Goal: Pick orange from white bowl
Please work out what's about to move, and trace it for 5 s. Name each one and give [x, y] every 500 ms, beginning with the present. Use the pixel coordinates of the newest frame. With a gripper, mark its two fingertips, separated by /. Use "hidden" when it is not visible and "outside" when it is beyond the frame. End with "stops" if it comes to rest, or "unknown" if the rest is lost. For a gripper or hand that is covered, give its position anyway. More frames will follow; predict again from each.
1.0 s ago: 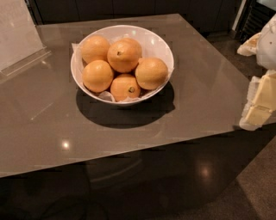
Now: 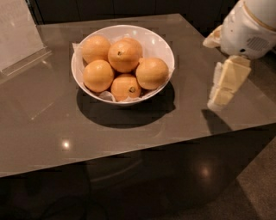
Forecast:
white robot gripper: [213, 107]/[204, 44] [196, 100]/[188, 42] [189, 97]/[182, 42] [180, 95]/[173, 43] [165, 93]/[159, 47] [159, 92]/[154, 50] [155, 93]/[151, 54] [152, 90]/[151, 57] [151, 88]/[151, 58] [150, 88]/[151, 58] [149, 86]/[151, 57]

